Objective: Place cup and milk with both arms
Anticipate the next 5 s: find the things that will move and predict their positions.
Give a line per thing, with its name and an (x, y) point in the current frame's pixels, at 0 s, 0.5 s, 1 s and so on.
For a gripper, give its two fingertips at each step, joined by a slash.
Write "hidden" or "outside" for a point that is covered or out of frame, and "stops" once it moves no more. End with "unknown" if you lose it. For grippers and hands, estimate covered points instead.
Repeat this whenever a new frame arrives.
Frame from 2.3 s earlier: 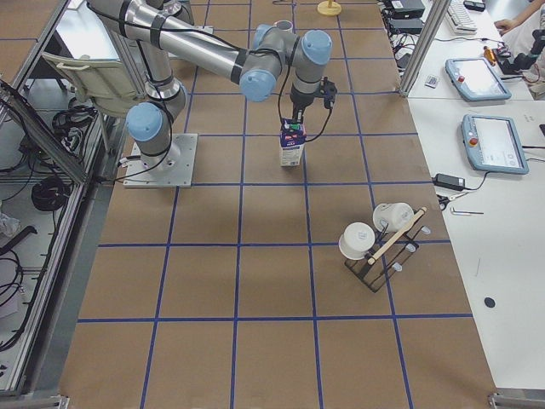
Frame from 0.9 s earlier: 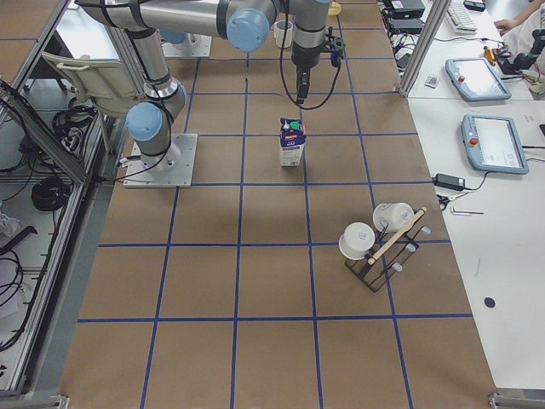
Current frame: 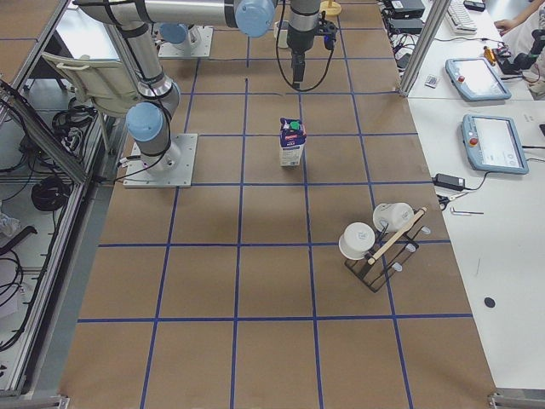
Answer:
robot's left gripper: outside outside outside outside outside outside outside outside/(289, 6) (291, 12)/(288, 21) (289, 18)/(286, 26) (287, 22)/(286, 27)

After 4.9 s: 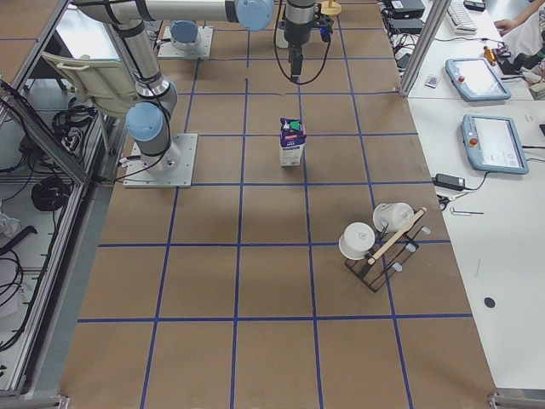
blue and white milk carton: (292, 142) (292, 142) (292, 142) (292, 142) (292, 142) (292, 142) (292, 142) (292, 142) (293, 140) (297, 132) (306, 119)
white mug: (283, 34) (283, 34) hidden hidden hidden (322, 76) (321, 78) stops
robot's left gripper: (288, 21)/(285, 27) (287, 24)/(287, 24) (293, 23)/(293, 23) (301, 37)/(301, 37) (311, 53)/(311, 54) (320, 64)/(321, 64) (321, 67)/(321, 68) (320, 69)/(320, 70) (321, 51)/(326, 58) (314, 8)/(320, 16) outside
robot's right gripper: (292, 64)/(293, 81) (292, 64)/(293, 82) (293, 66)/(294, 83) (297, 72)/(297, 90) (307, 93)/(309, 112) (301, 116)/(304, 135) (292, 123)/(295, 142) (290, 125)/(293, 142) (294, 128)/(295, 136) (297, 122)/(298, 129) (304, 106)/(305, 112)

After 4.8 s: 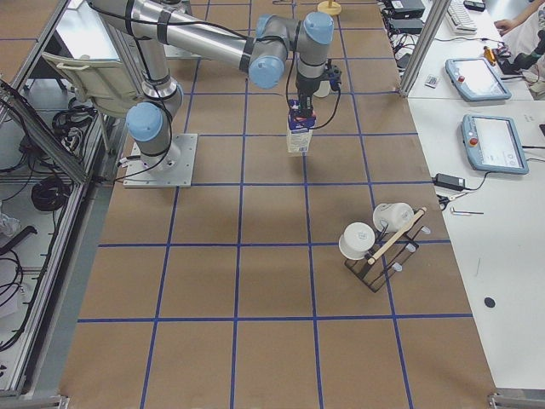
blue and white milk carton: (300, 127) (313, 111) (327, 96) (335, 90) stops
robot's right gripper: (300, 113)/(301, 120) (310, 97)/(311, 103) (328, 81)/(328, 87) (338, 75)/(338, 80) (337, 76)/(337, 82) (334, 76)/(334, 81) (333, 74)/(334, 81) (334, 60)/(336, 76) (328, 49)/(329, 67) (307, 59)/(310, 77) (300, 63)/(303, 81)

